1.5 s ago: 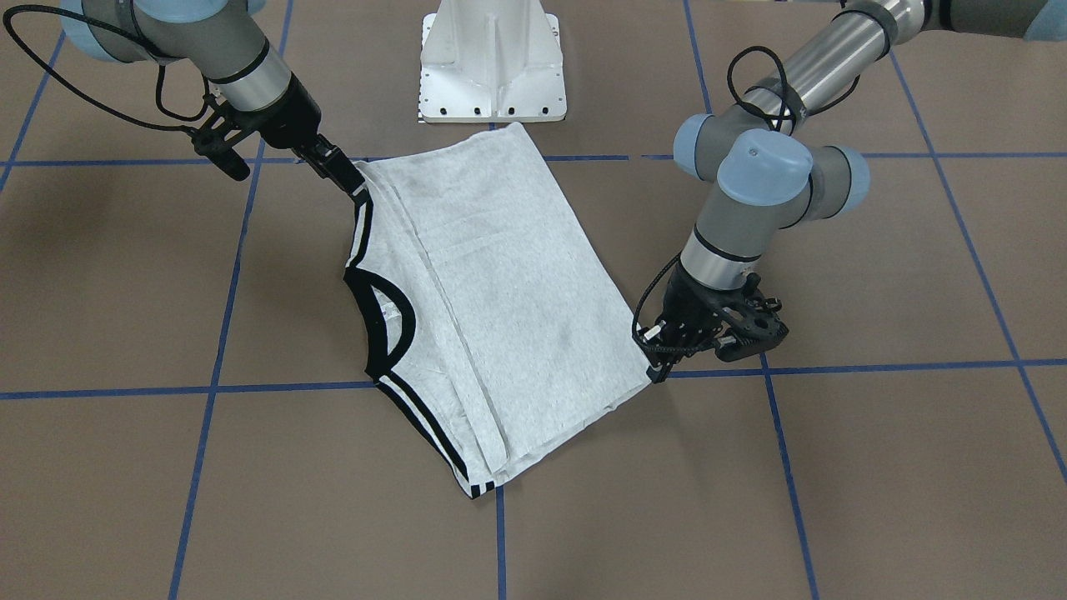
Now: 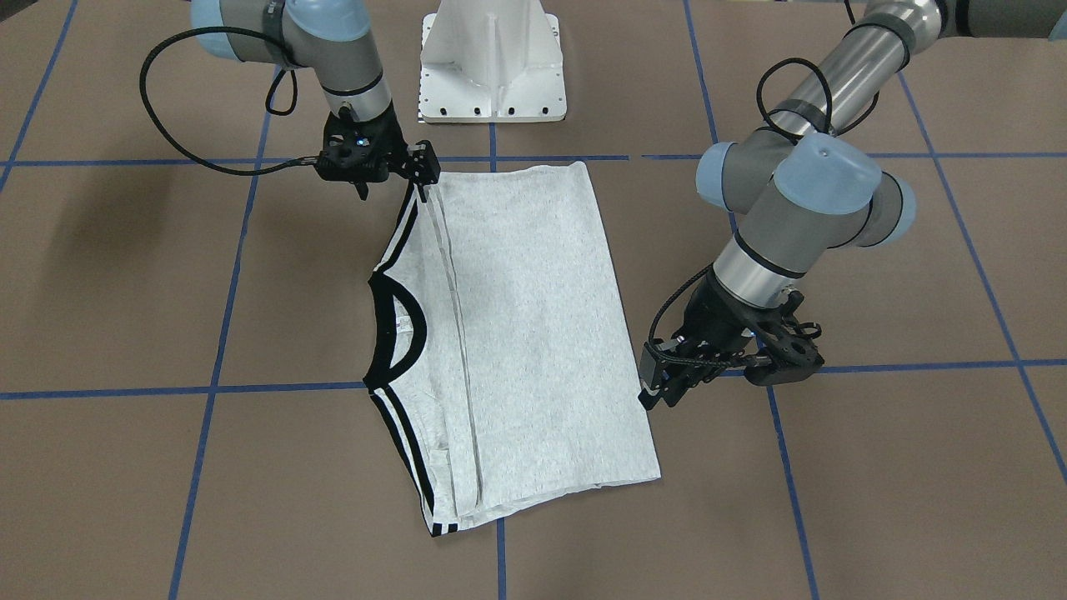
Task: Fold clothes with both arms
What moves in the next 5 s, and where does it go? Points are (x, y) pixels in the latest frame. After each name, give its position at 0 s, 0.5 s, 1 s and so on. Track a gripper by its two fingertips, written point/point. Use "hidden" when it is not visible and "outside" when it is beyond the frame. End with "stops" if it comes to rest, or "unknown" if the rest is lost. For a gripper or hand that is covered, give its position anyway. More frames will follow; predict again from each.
robot's left gripper: (665, 404)/(644, 407) (669, 399)/(648, 402) (674, 397)/(653, 400) (675, 397)/(654, 400) (673, 395)/(651, 398) (668, 388)/(645, 391) (665, 383)/(642, 385) stops
robot's right gripper: (423, 200)/(368, 198) (437, 207)/(381, 216) (443, 215)/(391, 228) (441, 220)/(391, 234) (404, 226)/(352, 243) (371, 226)/(318, 244) (409, 245)/(355, 264) (443, 269)/(390, 286) (444, 303)/(390, 320) (389, 346)/(330, 366) (384, 361)/(320, 382)

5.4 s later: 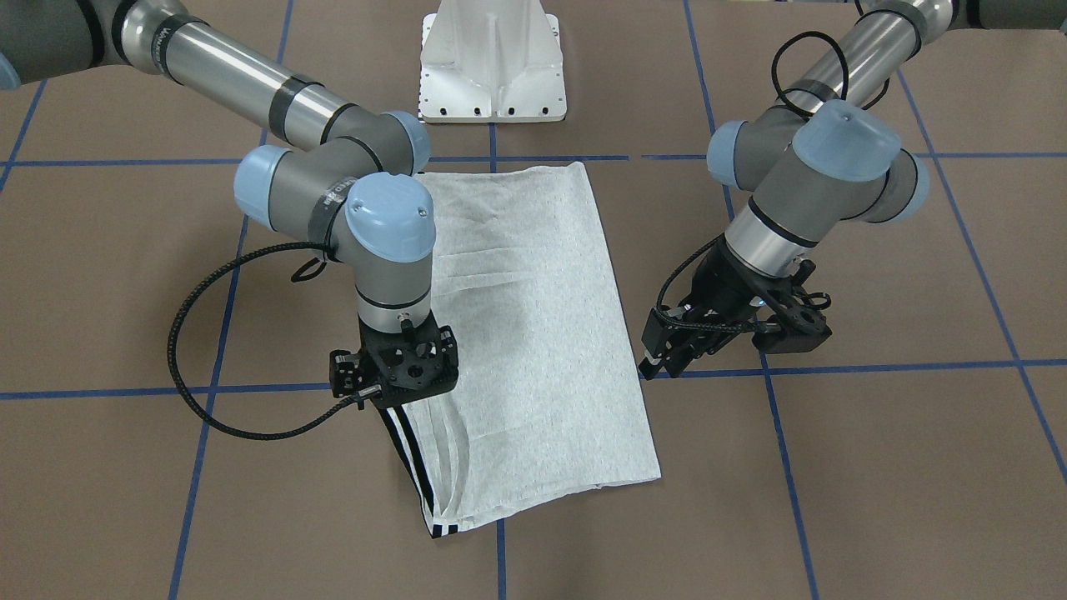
robot's right gripper: (428, 385)/(363, 403) (453, 412)/(389, 428) (430, 430)/(367, 445) (391, 450)/(323, 468) (404, 387)/(337, 392) (427, 297)/(373, 284) (435, 241)/(393, 219) (436, 213)/(400, 187) (436, 208)/(401, 183) stops

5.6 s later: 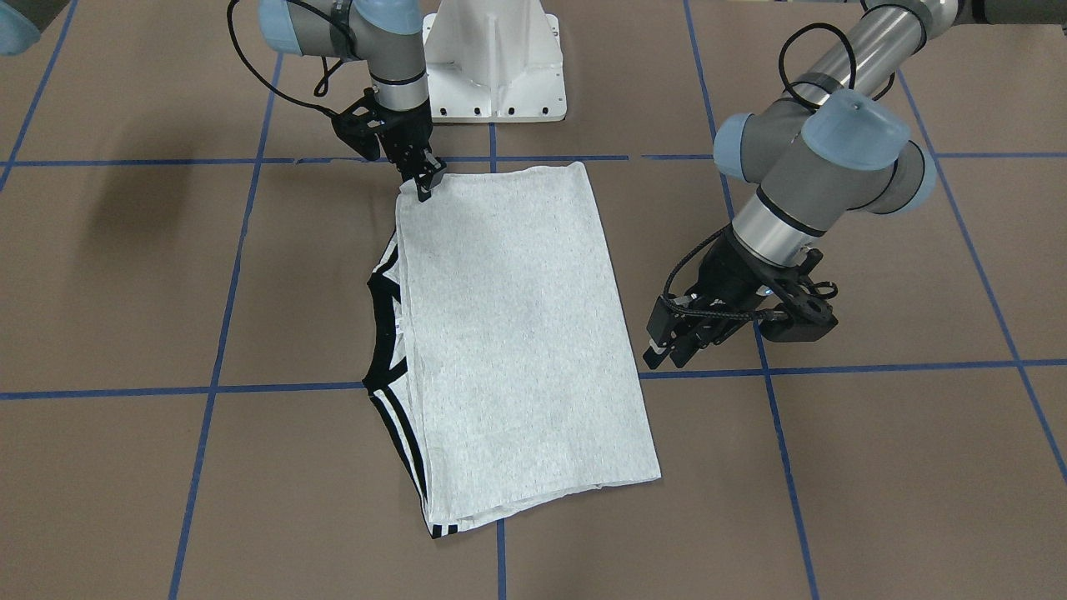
grey T-shirt with black stripes: (507, 345) (507, 345) (507, 345) (507, 345) (507, 345) (508, 345) (509, 345) (508, 345) (506, 337) (503, 326) (495, 288)
robot's left gripper: (673, 365)/(648, 366) (680, 356)/(655, 357) (660, 331)/(637, 332) (599, 221)/(579, 224) (587, 178)/(567, 184) (591, 167)/(571, 176) (592, 169)/(574, 177) (587, 167)/(575, 173) (580, 171)/(579, 172) (565, 144)/(565, 145) (558, 105)/(557, 105)
robot's right gripper: (428, 201)/(408, 186) (425, 196)/(422, 194) (428, 186)/(426, 185) (426, 184)/(424, 183) (427, 183)/(424, 182) (427, 183)/(425, 181) (427, 183)/(425, 181) (427, 183)/(425, 181) (427, 183)/(425, 181) (423, 163)/(421, 161) (410, 127)/(408, 125)

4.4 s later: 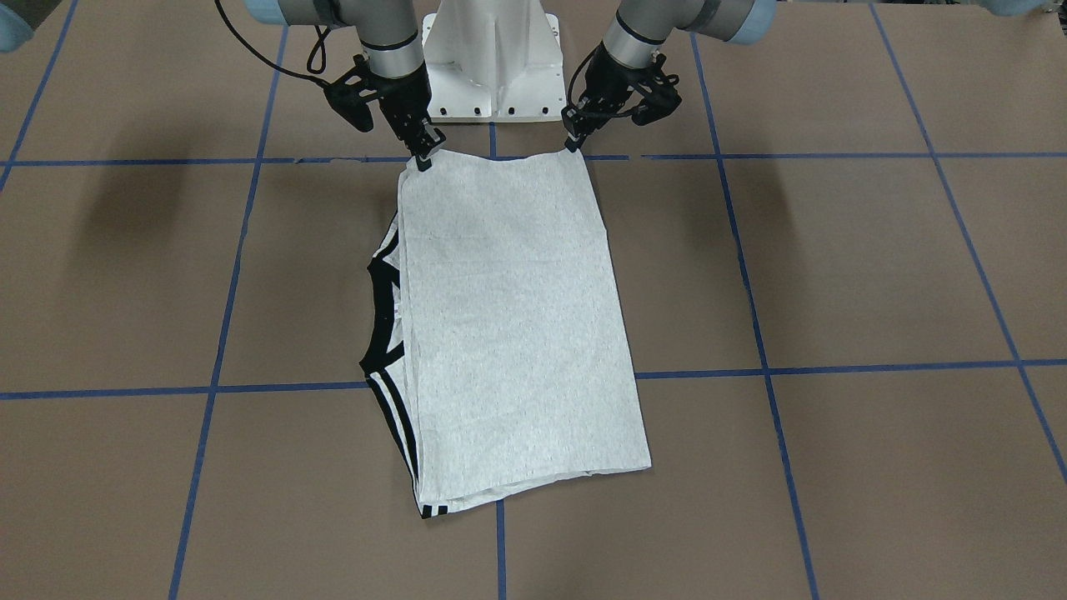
grey T-shirt with black stripes: (504, 330) (496, 293) (495, 305) (494, 325) (494, 342) (495, 349) (496, 356) stops
robot's left gripper: (567, 149)/(567, 150) (558, 106)/(557, 107) (571, 130)/(570, 130) (582, 191)/(580, 191) (594, 245)/(593, 245) (606, 306)/(605, 306) (632, 390)/(626, 393) (693, 453)/(675, 462) (691, 444)/(672, 451) (683, 431)/(681, 432) (703, 424)/(703, 424)
robot's right gripper: (424, 168)/(422, 166) (411, 128)/(409, 126) (403, 151)/(401, 149) (405, 216)/(402, 214) (426, 294)/(423, 291) (436, 352)/(433, 349) (427, 388)/(421, 383) (397, 436)/(354, 404) (394, 434)/(342, 397) (448, 379)/(399, 353) (471, 339)/(459, 334)

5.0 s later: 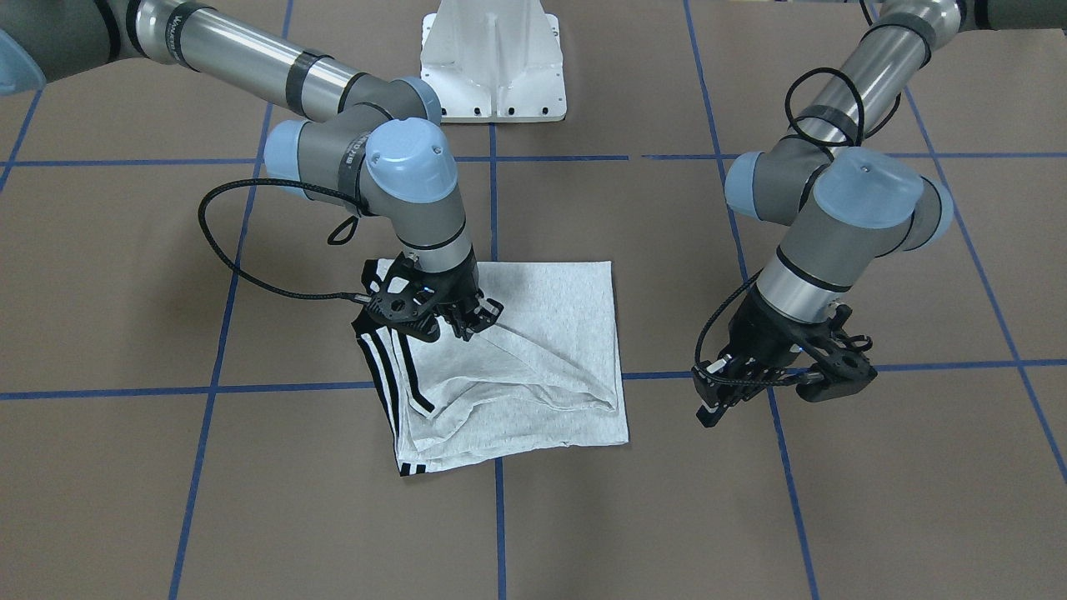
grey T-shirt with black stripes: (497, 358) (497, 358) (497, 358) (497, 358) (497, 358) (497, 358) (495, 379) (493, 393) stops
robot's left gripper: (703, 424)/(703, 424) (707, 422)/(707, 422) (710, 416)/(710, 416) (712, 414)/(712, 414) (712, 413)/(712, 413) (711, 413)/(711, 413) (715, 413)/(715, 413) (720, 412)/(720, 412) (728, 410)/(728, 410) (788, 397)/(787, 397) (925, 373)/(893, 365)
robot's right gripper: (471, 339)/(459, 334) (489, 372)/(489, 372) (499, 439)/(499, 439) (492, 449)/(492, 449) (447, 382)/(447, 382) (447, 376)/(447, 376) (456, 432)/(456, 432) (438, 481)/(438, 481) (360, 503)/(360, 503) (209, 450)/(208, 450) (84, 356)/(42, 355)

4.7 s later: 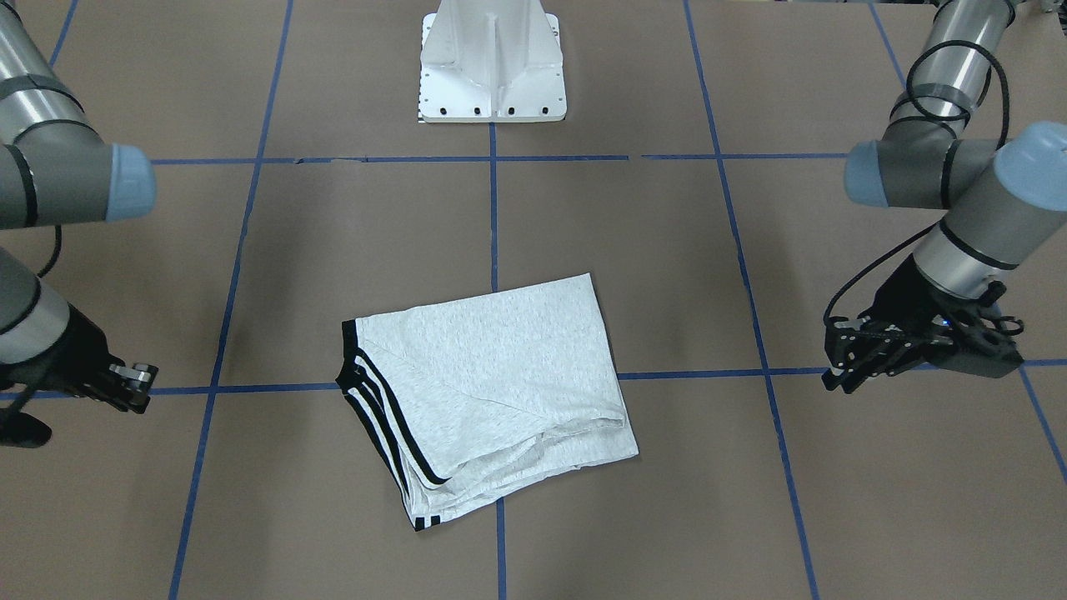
robot's left gripper: (836, 388)/(828, 387) (1011, 354)/(960, 341) outside/(1045, 271) outside outside outside outside outside outside stops
robot's right gripper: (147, 410)/(139, 409) (15, 323)/outside outside outside outside outside outside outside outside stops

